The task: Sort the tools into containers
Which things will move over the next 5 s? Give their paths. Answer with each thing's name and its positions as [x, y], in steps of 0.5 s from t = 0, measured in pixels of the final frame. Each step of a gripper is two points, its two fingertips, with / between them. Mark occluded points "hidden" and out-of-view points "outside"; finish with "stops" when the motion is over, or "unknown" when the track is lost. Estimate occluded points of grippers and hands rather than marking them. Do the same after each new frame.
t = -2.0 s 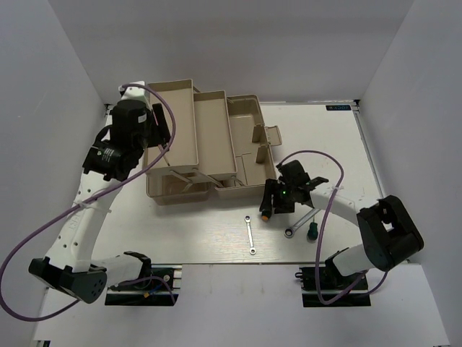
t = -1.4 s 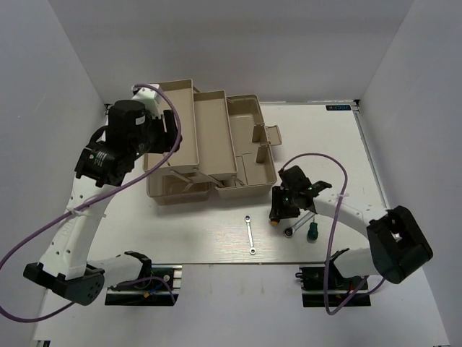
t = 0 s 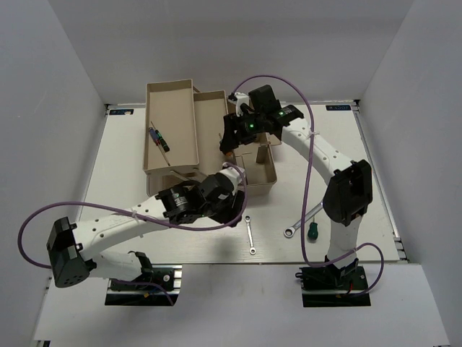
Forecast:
stubby green screwdriver with orange cap: [226, 147] [226, 157] stops
stubby dark green screwdriver: [313, 229] [313, 229] [313, 229] [313, 229] [310, 216] [307, 199] [288, 171] [220, 141] [214, 145] [217, 130] [217, 129]
robot's left gripper: [226, 210]/[241, 218] [231, 218]/[245, 226] [232, 224]/[246, 232] [235, 225]/[250, 234] [235, 224]/[250, 232] [235, 221]/[250, 229] [239, 211]/[245, 214] [217, 186]/[235, 191] [220, 195]/[237, 201] [239, 215]/[246, 217] [246, 227]/[257, 230]
robot's right gripper: [220, 149]/[231, 145] [258, 143]/[258, 143] [303, 228]/[318, 220] [307, 230]/[321, 226] [310, 231]/[321, 229] [311, 224]/[317, 223] [287, 159]/[292, 159] [207, 121]/[210, 120] [206, 140]/[219, 134] [289, 128]/[298, 127] [307, 188]/[317, 190]

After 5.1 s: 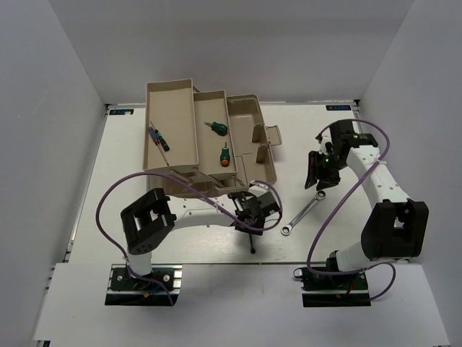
small silver wrench: [250, 235] [253, 234] [255, 235] [259, 232] [265, 182] [254, 148] [243, 150] stops
large silver ratchet wrench: [303, 213] [303, 213] [303, 213] [303, 213] [303, 213] [303, 213] [303, 213] [303, 213] [301, 208] [300, 198] [296, 179]
robot's left gripper: [247, 228]/[257, 231] [254, 231]/[257, 232] [254, 234]/[256, 235] [261, 226]/[264, 226] [264, 175]/[266, 175] [253, 142]/[255, 142] [249, 129]/[264, 131] [229, 124]/[247, 125] [207, 152]/[226, 153] [202, 155]/[221, 155] [201, 156]/[220, 155]
robot's right gripper: [306, 187]/[317, 189] [306, 187]/[315, 189] [305, 187]/[317, 190] [310, 192]/[321, 195] [312, 197]/[322, 199] [312, 209]/[320, 211] [302, 210]/[313, 213] [298, 210]/[308, 212] [302, 207]/[306, 208] [298, 198]/[301, 199] [295, 176]/[299, 177]

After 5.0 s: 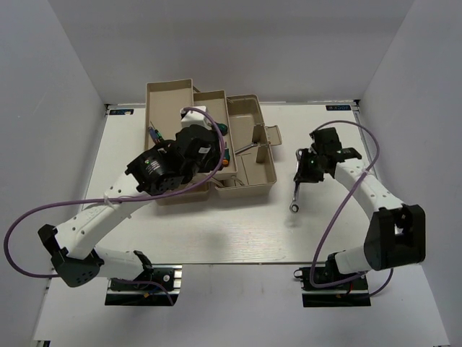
beige cantilever toolbox with translucent lid: [209, 145] [209, 145] [209, 145] [209, 145] [209, 145] [209, 145] [209, 145] [209, 145] [210, 145] [212, 146] [224, 136]
stubby green screwdriver with orange cap: [224, 155] [224, 155] [224, 155] [224, 155] [224, 155] [224, 155] [224, 155] [224, 155] [227, 155] [234, 151] [247, 141]
stubby dark green screwdriver: [217, 129] [217, 129] [217, 129] [217, 129] [217, 129] [217, 129] [217, 129] [217, 129] [218, 128] [221, 126] [236, 118]
small silver wrench: [242, 150] [242, 150] [241, 148] [241, 147] [241, 147] [241, 147] [241, 147] [241, 147] [242, 147] [243, 145] [255, 141]
large silver ratchet wrench: [297, 181] [263, 131] [245, 164] [244, 166] [244, 166] [244, 166] [244, 166] [244, 166] [245, 165] [250, 164] hidden
thin blue-handled screwdriver: [159, 146] [159, 146] [159, 146] [159, 146] [159, 146] [159, 146] [159, 146] [159, 146] [160, 146] [166, 145] [183, 130]
black and green precision screwdriver: [160, 138] [160, 138] [160, 138] [160, 138] [160, 138] [160, 138] [160, 138] [160, 138] [162, 138] [170, 137] [200, 110]
robot's left gripper: [202, 156]/[220, 155] [182, 155]/[201, 152] [153, 177]/[171, 171] [149, 210]/[166, 204] [152, 208]/[164, 204] [153, 192]/[172, 185] [124, 157]/[143, 145] [123, 156]/[143, 145] [127, 161]/[148, 151] [127, 162]/[146, 151] [144, 178]/[145, 177]
robot's right gripper: [296, 179]/[299, 180] [262, 129]/[265, 129] [244, 147]/[254, 146] [263, 142]/[273, 139] [263, 187]/[265, 177] [218, 219]/[212, 205] [179, 210]/[176, 197] [172, 205]/[170, 192] [174, 198]/[174, 198] [185, 196]/[185, 196] [195, 181]/[195, 180]

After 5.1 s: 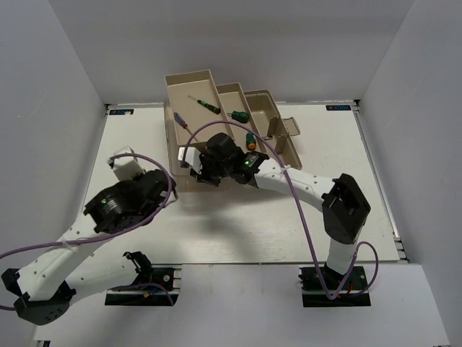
beige cantilever toolbox with translucent lid: [227, 134] [234, 132] [235, 132] [236, 132] [238, 133] [238, 132] [239, 134] [242, 134] [249, 131] [264, 129] [273, 132]
stubby green screwdriver with orange cap: [250, 140] [258, 140] [261, 141] [262, 141] [265, 142] [267, 142] hidden hidden hidden hidden hidden
stubby dark green screwdriver: [239, 116] [247, 116] [249, 116] [251, 117] [252, 119] [255, 119] [261, 121] [266, 121] hidden hidden hidden
small silver wrench: [257, 140] [265, 140] [266, 141] [267, 141] hidden hidden hidden hidden hidden hidden hidden
thin blue-handled screwdriver: [186, 127] [196, 126] [199, 127] [202, 127] [205, 129] [212, 128] [236, 132] [245, 134] [258, 134] [272, 135] [277, 140]
black and green precision screwdriver: [206, 105] [221, 101] [223, 102] [226, 102] [229, 103] [233, 103] [242, 109] [249, 111] [258, 112] [271, 116] [279, 120]
robot's left gripper: [149, 187]/[150, 186] [169, 217]/[175, 213] [183, 217]/[188, 212] [183, 216]/[187, 208] [184, 198]/[188, 189] [187, 186]/[191, 177] [186, 179]/[190, 170] [185, 161]/[190, 152] [193, 121]/[198, 113] [218, 105]/[224, 97] [214, 100]/[222, 92]
robot's right gripper: [197, 178]/[197, 177] [202, 177]/[202, 176] [204, 179]/[204, 178] [206, 180]/[207, 178] [208, 183]/[208, 182] [209, 185]/[209, 180] [207, 191]/[208, 180] [233, 177]/[233, 177] [307, 137]/[307, 137] [313, 160]/[313, 160] [311, 158]/[311, 158]

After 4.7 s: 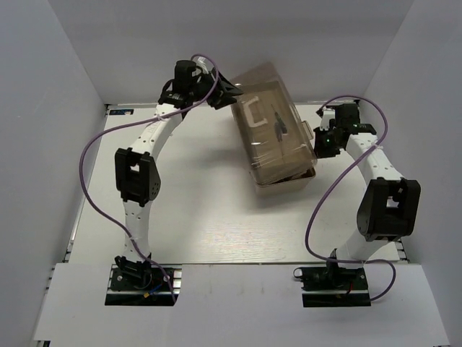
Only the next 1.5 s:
beige cantilever toolbox with translucent lid: [274, 130] [272, 133] [268, 135] [265, 135]
thin blue-handled screwdriver: [279, 140] [275, 140] [271, 141] [268, 139]
robot's left gripper: [235, 99]/[241, 92] [195, 122]/[204, 115] [187, 156]/[199, 149] [170, 163]/[190, 158]
robot's right gripper: [313, 157]/[313, 157] [309, 159]/[309, 159] [297, 161]/[297, 161] [304, 171]/[323, 167]

